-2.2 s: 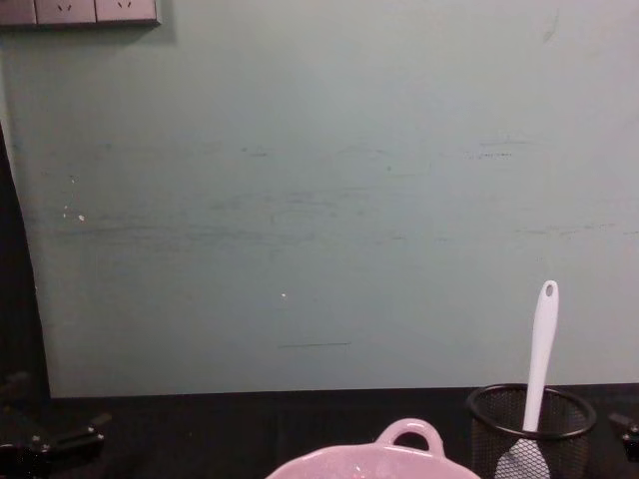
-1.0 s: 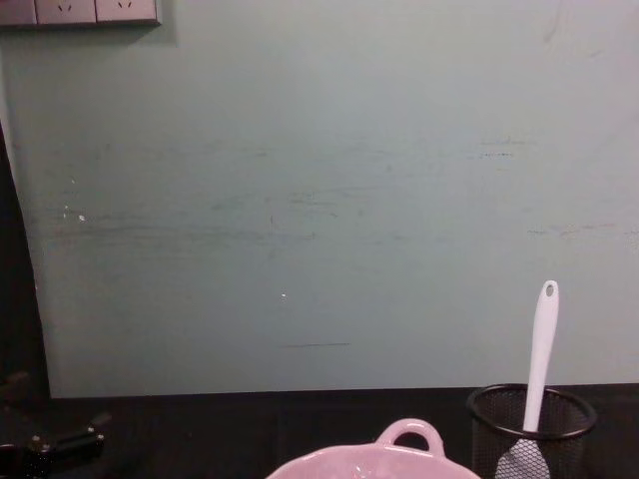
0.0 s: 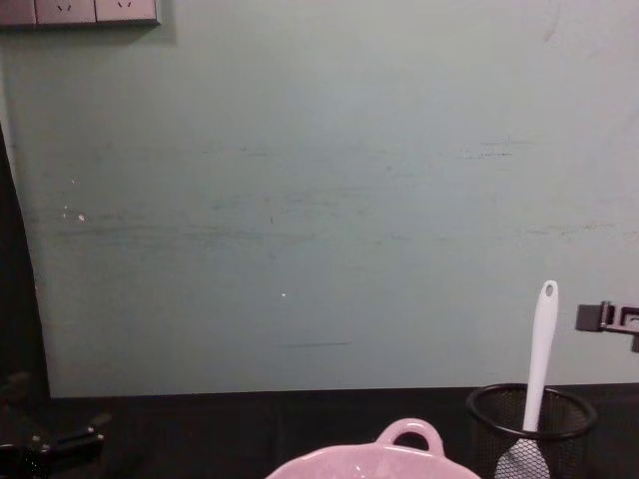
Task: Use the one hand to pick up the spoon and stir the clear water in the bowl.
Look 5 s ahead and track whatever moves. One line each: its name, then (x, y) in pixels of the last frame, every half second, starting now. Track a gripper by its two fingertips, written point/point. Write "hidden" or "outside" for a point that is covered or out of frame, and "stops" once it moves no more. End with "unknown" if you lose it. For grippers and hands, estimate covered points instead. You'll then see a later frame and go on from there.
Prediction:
white silicone spatula: (532, 401) (532, 401) (532, 401) (533, 401) (534, 401) (550, 388) (557, 284) (488, 210) (406, 315) (386, 398) (388, 397)
robot's right gripper: (584, 318)/outside (535, 315)/(586, 337) (511, 312)/(559, 332) (515, 314)/(555, 330) (529, 319)/(547, 326) (539, 314)/(547, 316) (557, 202)/(565, 203) (498, 89)/(507, 88) (380, 223)/(388, 218) (386, 309)/(393, 302) (310, 325)/(319, 319)

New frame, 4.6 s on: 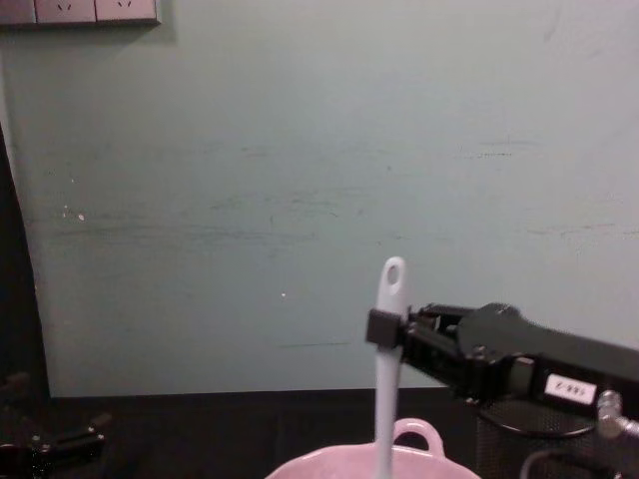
white silicone spatula: (385, 411) (388, 393) (395, 382) (398, 395) (356, 381) (398, 363) (429, 382) (422, 421) (412, 407) (402, 394) (385, 394)
robot's right gripper: (375, 322)/(382, 315) (304, 315)/(313, 309) (370, 286)/(380, 280) (382, 311)/(391, 305) (327, 289)/(337, 287) (387, 264)/(397, 260) (430, 292)/(440, 289) (406, 334)/(414, 331) (336, 341)/(344, 337) (339, 302)/(349, 297) (386, 310)/(395, 305)

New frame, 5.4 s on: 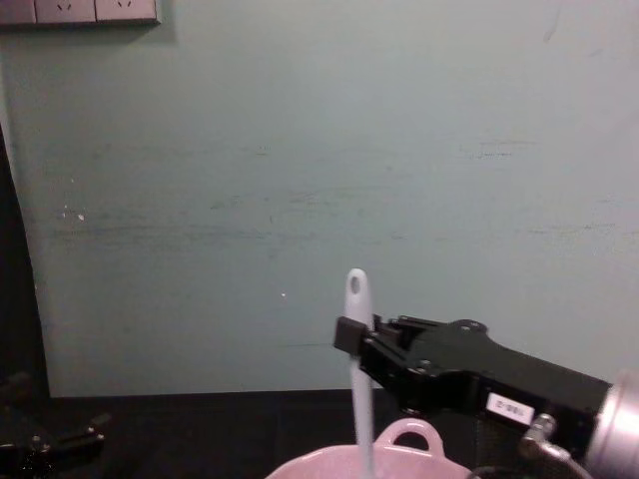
white silicone spatula: (363, 412) (345, 387) (398, 389) (369, 395) (376, 385) (383, 397) (353, 399) (371, 395) (378, 406) (338, 404) (369, 384)
robot's right gripper: (343, 329)/(352, 323) (327, 299)/(338, 295) (390, 295)/(399, 290) (339, 317)/(349, 313) (350, 291)/(360, 288) (378, 311)/(388, 308) (314, 311)/(325, 308) (353, 296)/(363, 292) (365, 322)/(375, 317) (298, 322)/(309, 318) (342, 293)/(353, 289)

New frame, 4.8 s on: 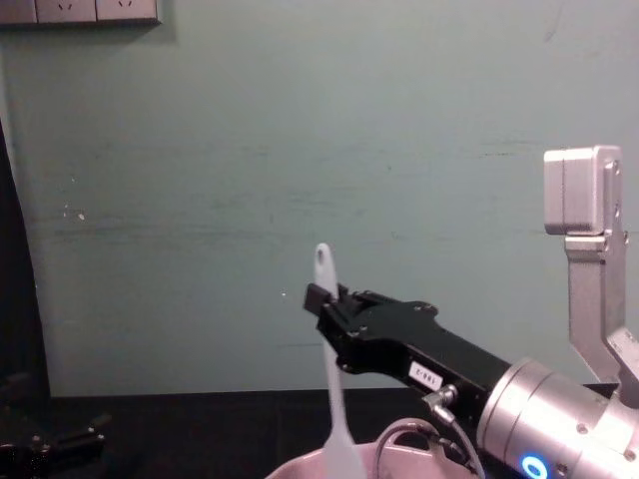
white silicone spatula: (335, 382) (395, 389) (361, 408) (375, 414) (405, 400) (436, 386) (408, 399) (364, 411) (368, 395) (393, 399) (356, 406)
robot's right gripper: (312, 294)/(323, 290) (376, 308)/(387, 304) (319, 328)/(330, 323) (339, 342)/(349, 337) (400, 311)/(409, 306) (423, 314)/(430, 308) (392, 291)/(400, 286) (338, 344)/(347, 338) (354, 311)/(364, 306) (395, 310)/(404, 305) (319, 330)/(330, 324)

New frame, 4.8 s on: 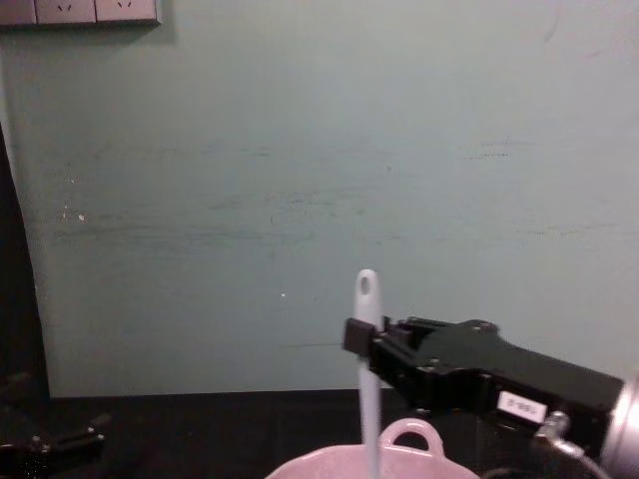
white silicone spatula: (369, 413) (335, 395) (390, 393) (361, 415) (341, 401) (371, 377) (420, 334) (489, 245) (522, 285) (530, 333) (523, 381)
robot's right gripper: (352, 331)/(362, 325) (317, 312)/(328, 306) (376, 305)/(386, 299) (335, 341)/(346, 335) (302, 321)/(313, 316) (359, 297)/(369, 293) (396, 229)/(406, 228) (508, 114)/(517, 116) (547, 168)/(555, 170) (524, 239)/(532, 242) (517, 289)/(524, 291)

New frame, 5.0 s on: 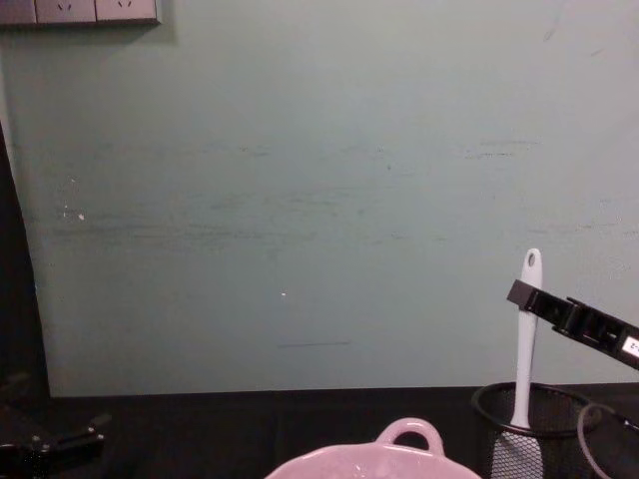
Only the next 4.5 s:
white silicone spatula: (523, 381) (527, 386) (529, 391) (534, 394) (539, 396) (544, 397) stops
robot's right gripper: (517, 289)/(524, 291) (520, 297)/(527, 300) (508, 291)/(533, 300) (499, 288)/(543, 303) (507, 285)/(557, 295) (542, 307)/(598, 288) (544, 330)/(599, 290) outside outside outside

